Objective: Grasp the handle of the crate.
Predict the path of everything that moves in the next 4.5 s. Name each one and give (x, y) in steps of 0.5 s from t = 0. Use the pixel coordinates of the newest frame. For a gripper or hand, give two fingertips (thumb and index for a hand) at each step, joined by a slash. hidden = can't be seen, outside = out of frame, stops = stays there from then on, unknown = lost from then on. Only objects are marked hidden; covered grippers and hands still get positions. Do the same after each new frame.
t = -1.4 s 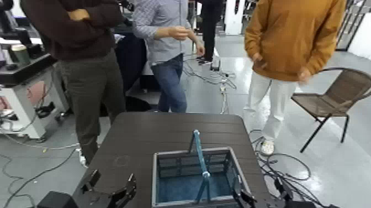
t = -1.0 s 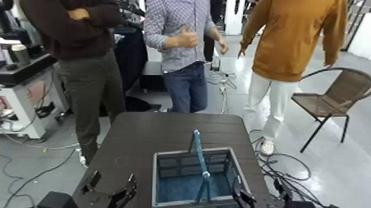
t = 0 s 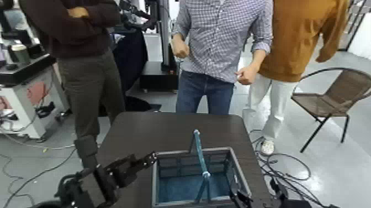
blue and gray crate with handle: (198, 176) (198, 176) (198, 176) (198, 176) (199, 176) (199, 173) (196, 174) (195, 179) (196, 184) (197, 188)
left gripper: (133, 157)/(155, 155) (157, 159)/(176, 150) (177, 160)/(194, 147) (191, 158)/(205, 145) (203, 155)/(209, 149) (207, 154)/(210, 150) (205, 156)/(207, 153) (205, 162)/(208, 159) (208, 168)/(211, 164) (211, 174)/(214, 170)
hand of person in dark sweater: (82, 8)/(89, 13) (81, 8)/(88, 13) (80, 8)/(88, 13) (79, 9)/(86, 14) (73, 10)/(80, 16) (70, 11)/(77, 17) (80, 10)/(86, 15) (83, 9)/(90, 14) (80, 10)/(86, 15) (76, 10)/(83, 16)
hand of person in checkered shirt on the left: (187, 49)/(185, 54) (174, 68)/(172, 72) (165, 83)/(163, 86) (164, 88)/(162, 90) (166, 88)/(164, 90) (168, 87)/(166, 89) stops
hand of person in checkered shirt on the right: (237, 74)/(239, 81) (231, 85)/(234, 88) (227, 91)/(231, 94) (228, 93)/(232, 95) (228, 95)/(232, 97) (228, 97)/(232, 99) (229, 97)/(233, 99) stops
hand of person in orange sweatshirt on the left: outside outside (248, 60)/(247, 66) (253, 68)/(252, 75) outside outside (260, 69)/(257, 74) (258, 70)/(255, 77) (255, 73)/(252, 80) (252, 76)/(248, 84)
hand of person in orange sweatshirt on the right: (317, 60)/(319, 63) (315, 67)/(318, 70) (314, 80)/(317, 83) (293, 85)/(295, 88) (287, 87)/(290, 90) (289, 90)/(292, 93) (306, 93)/(309, 96) (313, 93)/(316, 96) (308, 91)/(310, 94) (302, 89)/(305, 92)

